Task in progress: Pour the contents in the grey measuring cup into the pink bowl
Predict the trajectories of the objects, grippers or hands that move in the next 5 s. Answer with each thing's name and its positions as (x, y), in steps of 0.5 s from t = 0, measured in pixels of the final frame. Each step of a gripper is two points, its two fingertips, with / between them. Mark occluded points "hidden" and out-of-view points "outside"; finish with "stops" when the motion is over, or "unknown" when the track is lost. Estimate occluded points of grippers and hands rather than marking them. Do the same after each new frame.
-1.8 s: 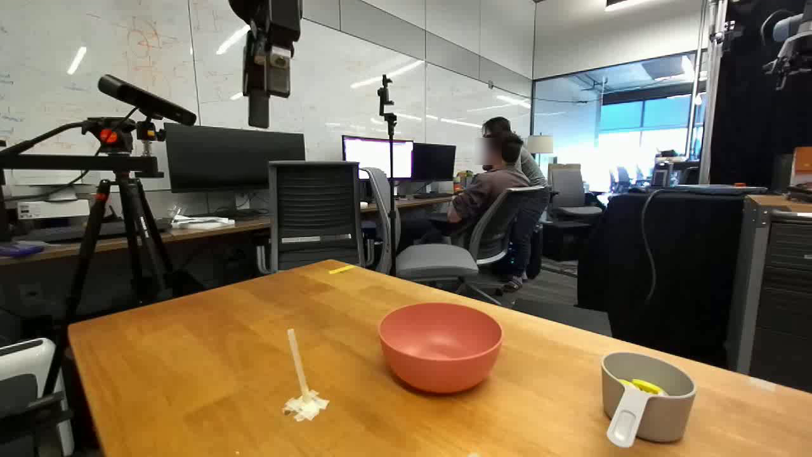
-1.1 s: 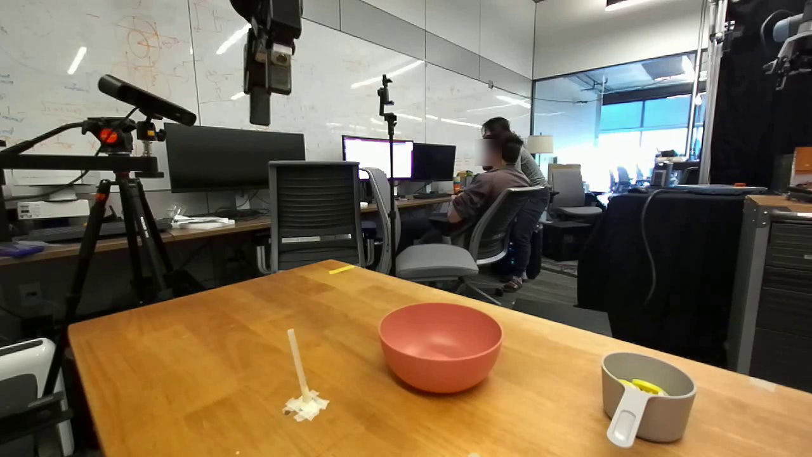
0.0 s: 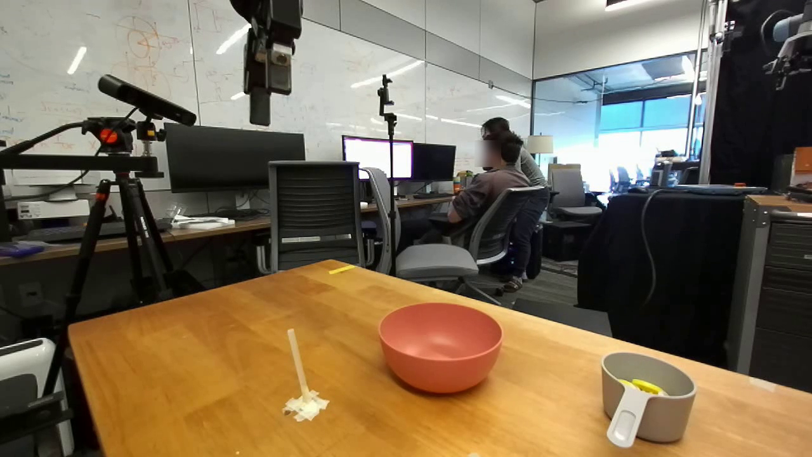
gripper: (282, 91)/(263, 123) (293, 92)/(274, 123) (355, 61)/(331, 98) (457, 44)/(417, 84) (526, 53)/(474, 92) (585, 69)/(517, 104) (646, 91)/(559, 124) (651, 91)/(563, 123) (661, 98)/(568, 131) (691, 186)/(586, 202) (720, 259)/(607, 260)

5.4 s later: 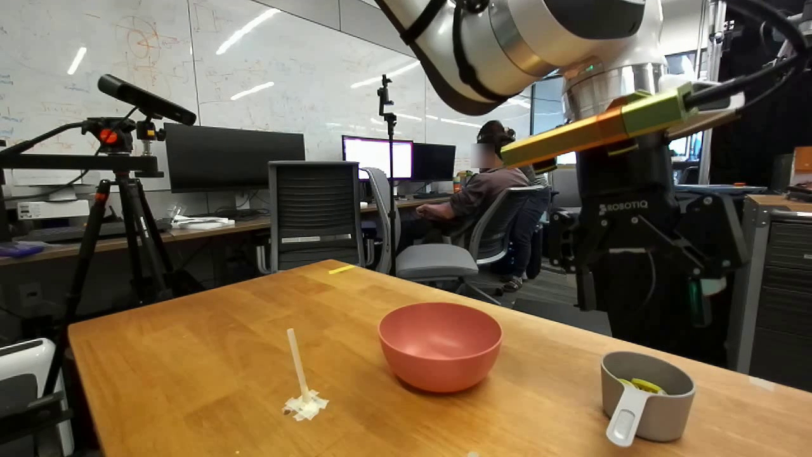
grey measuring cup: (647, 399) (647, 399) (647, 399) (647, 399) (647, 399) (645, 399) (663, 402) (669, 400) (658, 395) (628, 369) (585, 359)
yellow and white pieces: (644, 394) (644, 394) (644, 394) (644, 394) (644, 394) (643, 394) (665, 402) (673, 404) (664, 399) hidden hidden
gripper: (703, 326)/(594, 313) (680, 385)/(574, 360) (701, 415)/(586, 382) (706, 442)/(588, 404) (709, 446)/(593, 408) (687, 447)/(609, 421) (659, 455)/(633, 445) (661, 451)/(635, 442) (656, 438)/(630, 431) (629, 401)/(606, 399) (592, 383)/(571, 385)

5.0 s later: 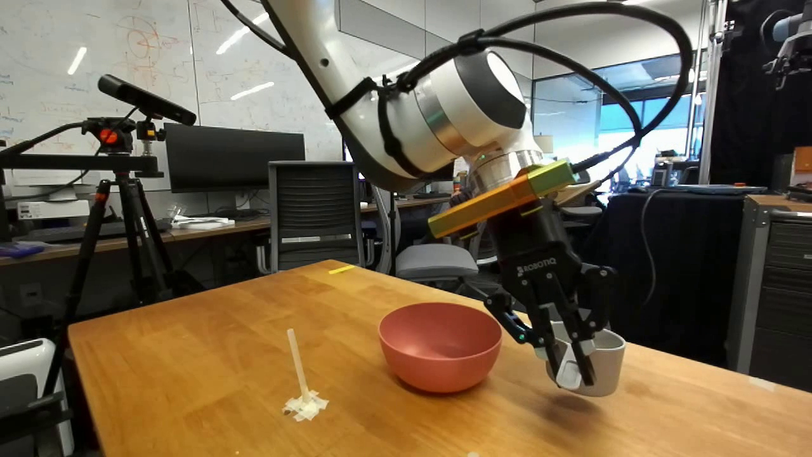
grey measuring cup: (585, 359) (538, 351) (521, 320) (499, 319) (472, 322) (452, 296) (454, 271) (452, 282) (448, 306) (439, 289) (436, 268)
gripper: (592, 383)/(571, 385) (544, 364)/(525, 370) (527, 326)/(508, 335) (498, 321)/(480, 332) (466, 324)/(450, 336) (441, 277)/(427, 291) (437, 235)/(423, 250) (433, 239)/(418, 256) (430, 283)/(415, 299) (412, 235)/(399, 250) (411, 209)/(397, 224)

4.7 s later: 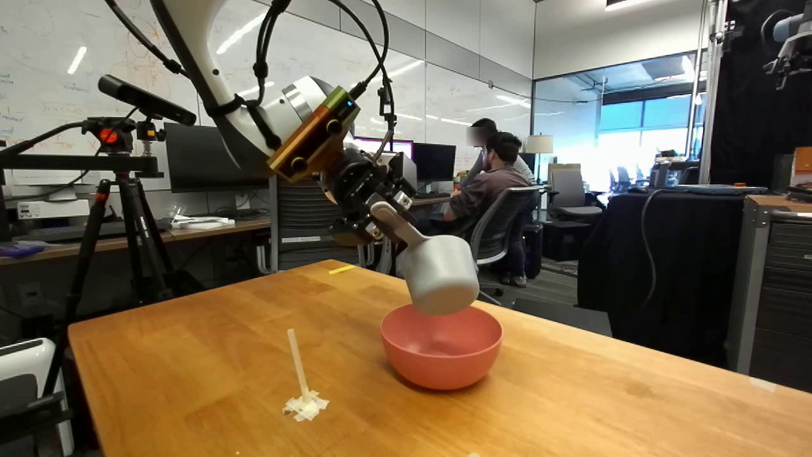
grey measuring cup: (435, 269) (438, 268) (439, 270) (442, 270) (443, 266) (440, 268) (442, 269) (442, 272) (443, 272) (446, 266) (449, 258)
gripper: (411, 218)/(398, 233) (409, 207)/(395, 222) (406, 205)/(392, 220) (407, 202)/(393, 217) (405, 197)/(392, 212) (401, 201)/(388, 216) (401, 202)/(389, 216) (402, 206)/(391, 220) (401, 209)/(390, 223) (406, 203)/(396, 216) (406, 195)/(397, 208)

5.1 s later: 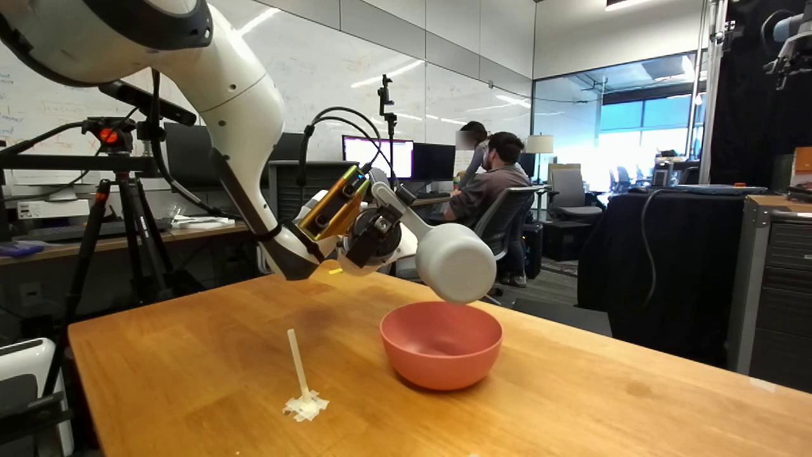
grey measuring cup: (449, 256) (450, 252) (452, 247) (453, 240) (456, 229) (461, 218) (465, 209) (467, 201) (464, 206) (463, 223) (516, 198)
gripper: (406, 194)/(397, 207) (407, 187)/(399, 199) (405, 185)/(396, 197) (404, 180)/(395, 192) (408, 166)/(399, 177) (412, 162)/(404, 172) (414, 154)/(408, 164) (414, 149)/(409, 157) (413, 154)/(407, 163) (425, 158)/(415, 167) (480, 104)/(467, 115)

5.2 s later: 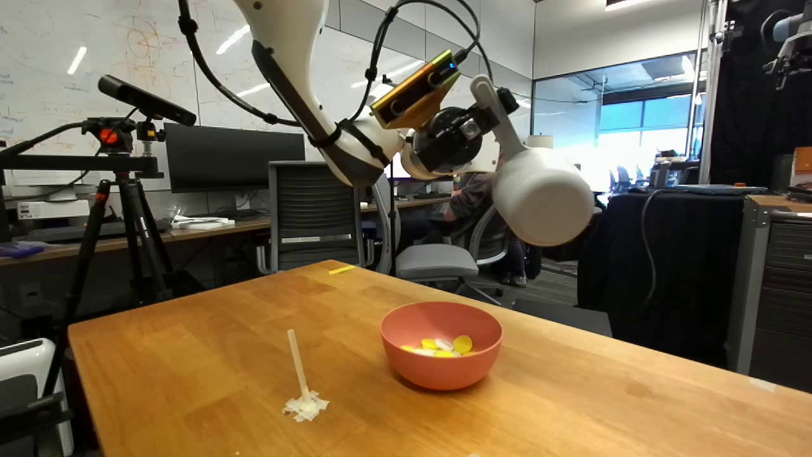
grey measuring cup: (538, 188) (603, 262) (594, 303) (614, 311) (638, 324) (621, 342) (566, 306) (571, 339) (575, 372) (578, 394) (577, 395)
gripper: (514, 98)/(498, 111) (599, 178)/(574, 194) (572, 264)/(551, 273) (599, 308)/(582, 313) (632, 352)/(616, 351) (592, 385)/(577, 381) (535, 345)/(521, 342) (538, 383)/(523, 378) (535, 421)/(519, 414) (555, 428)/(505, 406) (561, 395)/(494, 374)

